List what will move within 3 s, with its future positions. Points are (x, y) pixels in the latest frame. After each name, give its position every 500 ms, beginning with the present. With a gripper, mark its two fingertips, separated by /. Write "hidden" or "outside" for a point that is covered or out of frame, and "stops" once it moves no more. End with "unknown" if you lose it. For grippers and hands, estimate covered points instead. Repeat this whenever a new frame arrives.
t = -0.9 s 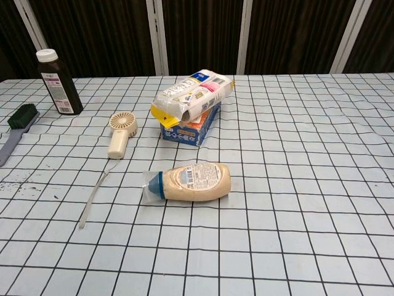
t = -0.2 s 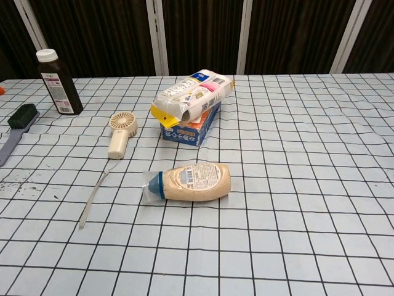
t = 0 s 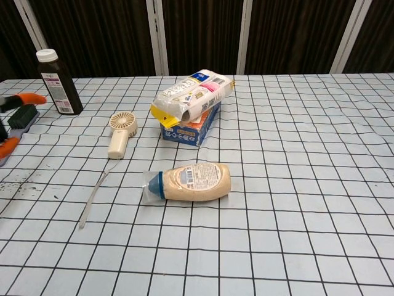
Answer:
gripper with orange fingertips: (46, 101)/(18, 139) (110, 123)/(89, 151) (121, 129)/(100, 157) (120, 129)/(99, 160) (120, 131)/(99, 161) (121, 123)/(102, 152) (85, 58)/(67, 129)

